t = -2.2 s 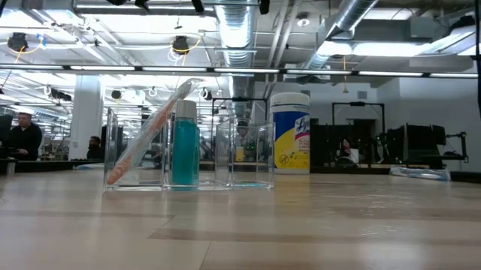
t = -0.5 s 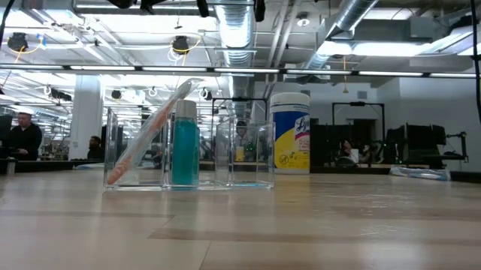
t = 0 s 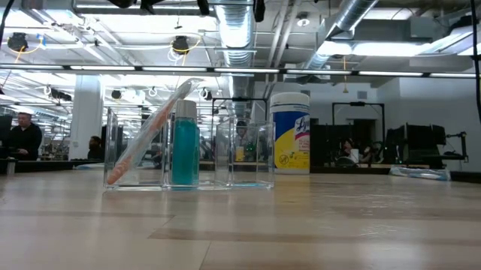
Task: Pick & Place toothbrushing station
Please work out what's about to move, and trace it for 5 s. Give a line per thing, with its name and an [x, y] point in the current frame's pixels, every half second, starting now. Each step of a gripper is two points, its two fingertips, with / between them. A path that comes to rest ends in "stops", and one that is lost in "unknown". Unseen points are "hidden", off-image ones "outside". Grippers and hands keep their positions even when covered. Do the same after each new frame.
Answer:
wrapped orange toothbrush: hidden hidden hidden [219, 4] [210, 8] [211, 12] [211, 18] [198, 31] [176, 47] [154, 64] [140, 90]
robot's left gripper: outside outside outside outside outside outside outside outside outside [165, 15]/[165, 15] [155, 44]/[155, 44]

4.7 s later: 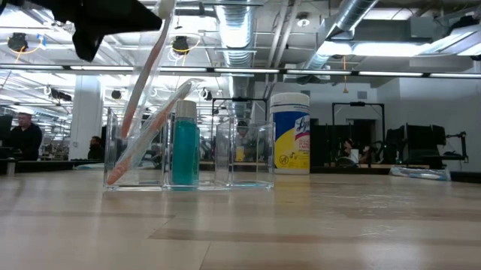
wrapped orange toothbrush: [145, 70] [136, 99] [131, 108] [132, 112] [133, 116] [134, 120] stops
robot's left gripper: [162, 24]/[162, 24] [150, 54]/[150, 54] [140, 70]/[139, 65] [141, 77]/[141, 53] [153, 96]/[158, 74] [163, 81]/[170, 59] [146, 26]/[153, 6] [125, 57]/[137, 48] [117, 108]/[130, 105] [122, 119]/[133, 118] [114, 137]/[125, 137]

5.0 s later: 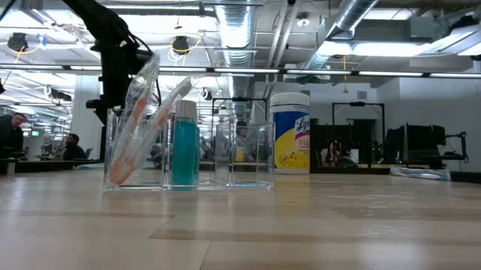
wrapped blue toothbrush: [102, 166] [102, 166] [102, 166] [103, 166] [104, 166] [104, 166] [104, 166] [121, 154] [173, 73] hidden hidden
robot's left gripper: [114, 137]/[125, 137] [105, 144]/[113, 148] [108, 156]/[117, 159] [122, 152]/[131, 153] [120, 163]/[130, 165] [123, 160]/[133, 161] [118, 165]/[128, 166] [137, 161]/[137, 161] [193, 90]/[193, 90] outside outside

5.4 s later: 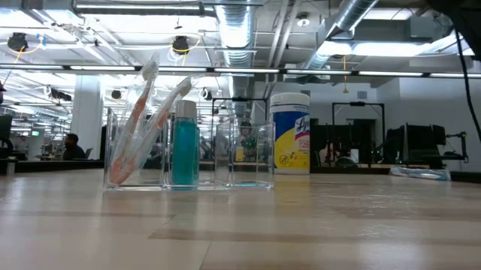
wrapped blue toothbrush: hidden hidden hidden hidden hidden hidden hidden [293, 12] [277, 40] [261, 69] [249, 92]
robot's left gripper: outside outside outside outside outside [193, 22]/[195, 13] [197, 18]/[198, 10] [201, 12]/[202, 4] outside outside outside
robot's right gripper: outside outside outside outside outside outside outside [284, 9]/[284, 9] [257, 49]/[257, 50] [240, 59]/[240, 59] [240, 60]/[240, 60]

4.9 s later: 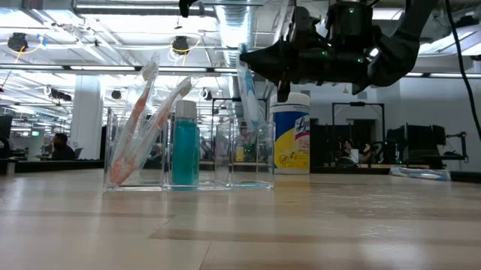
wrapped blue toothbrush: [249, 92] [248, 95] [242, 107] [233, 124] [231, 125] [229, 123] [225, 127] stops
robot's left gripper: outside outside outside outside outside outside outside [197, 42]/[200, 34] [169, 80]/[176, 72] [190, 81]/[197, 74] [195, 77]/[200, 70]
robot's right gripper: [240, 60]/[240, 60] [239, 57]/[239, 57] [226, 76]/[226, 76] [217, 91]/[217, 91] [217, 89]/[217, 97] [224, 57]/[216, 90] [238, 21]/[232, 51] outside/[267, 20] outside/[285, 10] [340, 45]/[355, 58] [366, 120]/[392, 122]

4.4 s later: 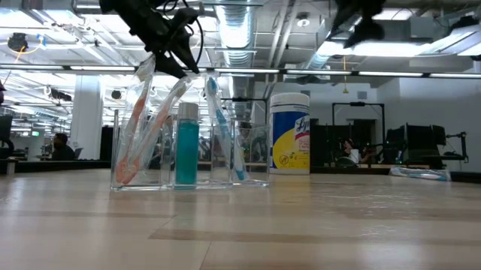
wrapped blue toothbrush: [420, 173] [420, 173] [420, 173] [420, 173] [420, 173] [420, 173] [422, 174] [418, 174] [398, 173] [379, 173] [376, 178]
robot's left gripper: [190, 81]/[197, 74] [195, 78]/[200, 71] [196, 74]/[200, 66] [196, 74]/[200, 66] [195, 71]/[198, 63] [196, 68]/[198, 59] stops
robot's right gripper: [329, 34]/[340, 50] [368, 112]/[393, 114] [367, 143]/[392, 143] [353, 141]/[374, 144] [393, 147]/[419, 144] [409, 159]/[437, 155] [416, 180]/[446, 176] [425, 181]/[444, 179] [423, 181]/[424, 181] [383, 175]/[383, 175] [386, 164]/[386, 164]

